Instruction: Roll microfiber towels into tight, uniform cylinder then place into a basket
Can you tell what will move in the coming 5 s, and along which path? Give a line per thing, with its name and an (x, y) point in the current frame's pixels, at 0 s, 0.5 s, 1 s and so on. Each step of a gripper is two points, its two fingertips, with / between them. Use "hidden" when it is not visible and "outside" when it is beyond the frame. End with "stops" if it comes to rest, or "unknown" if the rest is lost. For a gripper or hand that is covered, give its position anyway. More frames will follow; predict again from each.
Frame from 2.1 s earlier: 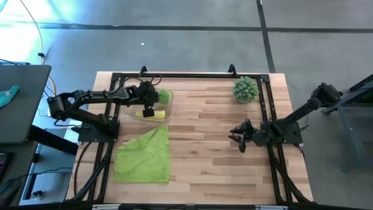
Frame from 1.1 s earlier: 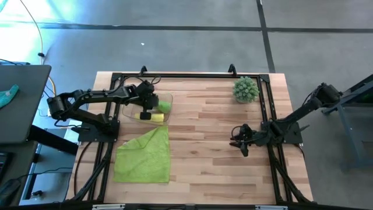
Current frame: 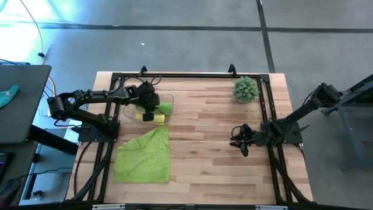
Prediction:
lime green microfiber towel: (145, 158) (145, 158) (145, 158) (145, 158) (145, 158) (150, 158) (157, 159) (167, 159) (186, 157) (194, 150) (194, 150)
robot's left gripper: (158, 106)/(158, 108) (159, 107)/(159, 110) (159, 106)/(160, 114) (161, 98)/(162, 107) (173, 126)/(172, 137) (162, 156)/(159, 165) (157, 159)/(156, 168) (176, 159)/(174, 168) (197, 154)/(196, 163) (212, 135)/(214, 144) (200, 141)/(201, 151)
robot's right gripper: (229, 144)/(230, 140) (229, 144)/(230, 140) (229, 144)/(230, 140) (229, 144)/(230, 140) (229, 144)/(230, 140) (229, 144)/(230, 140) (229, 144)/(230, 140) (229, 144)/(230, 140) (229, 144)/(230, 140) (228, 141)/(229, 138) (221, 140)/(222, 136)

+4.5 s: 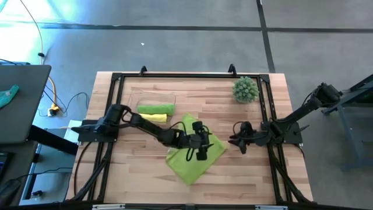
lime green microfiber towel: (194, 150) (194, 150) (201, 148) (208, 147) (211, 146) (211, 146) (211, 146) (210, 146) (206, 148) (205, 154) (205, 156)
robot's left gripper: (212, 135)/(214, 144) (200, 141)/(201, 151) (185, 155)/(186, 164) (196, 159)/(198, 168) (204, 157)/(203, 166) (201, 142)/(201, 150) (194, 143)/(195, 148) (185, 150)/(185, 150) (176, 161)/(176, 162) (170, 157)/(172, 162) (173, 161)/(175, 166)
robot's right gripper: (228, 141)/(229, 138) (221, 140)/(222, 136) (211, 151)/(213, 147) (218, 149)/(221, 144) (217, 152)/(219, 147) (214, 157)/(216, 152) (215, 156)/(217, 151) (215, 156)/(217, 151) (215, 156)/(217, 151) (217, 165)/(217, 159) (215, 175)/(215, 170)

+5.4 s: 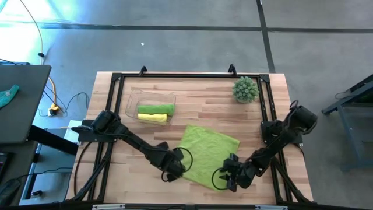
lime green microfiber towel: (206, 157) (207, 149) (207, 149) (207, 149) (207, 149) (207, 149) (207, 149) (207, 149) (207, 150) (207, 152) (207, 155)
robot's left gripper: (171, 159)/(173, 164) (165, 152)/(166, 157) (176, 156)/(175, 160) (176, 154)/(175, 157) (182, 159)/(182, 162) (185, 166)/(182, 172) (182, 170)/(179, 177) (181, 170)/(177, 175) (181, 172)/(179, 176) (181, 175)/(181, 175) (181, 177)/(181, 177)
robot's right gripper: (220, 177)/(221, 172) (225, 163)/(226, 157) (218, 169)/(219, 163) (214, 166)/(214, 160) (222, 173)/(221, 168) (232, 183)/(231, 178) (233, 180)/(232, 174) (237, 177)/(235, 171) (236, 176)/(234, 170) (233, 176)/(233, 174) (233, 178)/(233, 178)

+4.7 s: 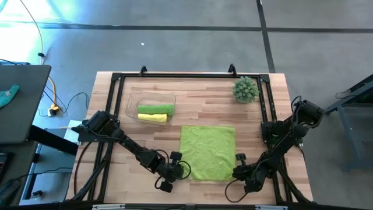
lime green microfiber towel: (207, 153) (207, 157) (206, 155) (206, 148) (206, 144) (206, 142) (206, 141) (206, 141) (207, 143) (209, 147) (210, 149)
robot's left gripper: (181, 175)/(181, 176) (180, 180)/(180, 180) (184, 164)/(184, 164) (185, 146)/(185, 146) (186, 139)/(186, 139) (186, 132)/(186, 132) (187, 130)/(187, 130) (186, 130)/(187, 131) (183, 129)/(185, 134) (184, 140)/(185, 145) (194, 164)/(194, 168)
robot's right gripper: (233, 176)/(233, 176) (232, 176)/(232, 176) (231, 163)/(231, 163) (230, 148)/(230, 148) (230, 140)/(230, 140) (231, 131)/(231, 131) (231, 132)/(232, 131) (227, 141)/(230, 137) (227, 148)/(230, 143) (228, 143)/(231, 138) (223, 130)/(227, 125)

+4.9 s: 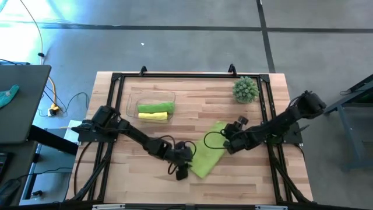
lime green microfiber towel: (210, 149) (210, 149) (211, 147) stops
robot's left gripper: (192, 161)/(192, 165) (193, 156)/(193, 160) (187, 164)/(187, 168) (192, 166)/(191, 171) (193, 160)/(190, 163) (192, 165)/(191, 169) (198, 169)/(197, 173) (195, 163)/(192, 167) (198, 168)/(194, 173) (200, 170)/(197, 175) (202, 165)/(200, 170)
robot's right gripper: (225, 130)/(228, 125) (217, 150)/(220, 146) (221, 144)/(224, 139) (218, 147)/(220, 141) (217, 169)/(216, 162) (214, 172)/(214, 165) (220, 171)/(219, 165) (225, 177)/(222, 171) (223, 173)/(220, 168) (222, 172)/(221, 170) (221, 172)/(221, 172)

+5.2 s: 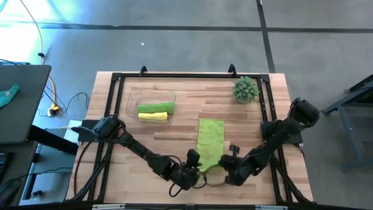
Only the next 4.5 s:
lime green microfiber towel: (210, 144) (210, 140) (208, 135) (208, 133) (211, 138) (214, 143) (217, 148) stops
robot's left gripper: (202, 164)/(200, 168) (202, 163)/(200, 167) (207, 159)/(206, 163) (211, 157)/(210, 162) (215, 150)/(215, 155) (209, 159)/(209, 162) (202, 158)/(202, 161) (201, 160)/(201, 163) stops
robot's right gripper: (220, 165)/(220, 165) (223, 153)/(223, 153) (226, 141)/(226, 141) (226, 135)/(226, 135) (223, 128)/(223, 128) (230, 149)/(230, 149) (227, 170)/(227, 170) (230, 177)/(231, 172) (226, 179)/(225, 175) (225, 177)/(225, 176)

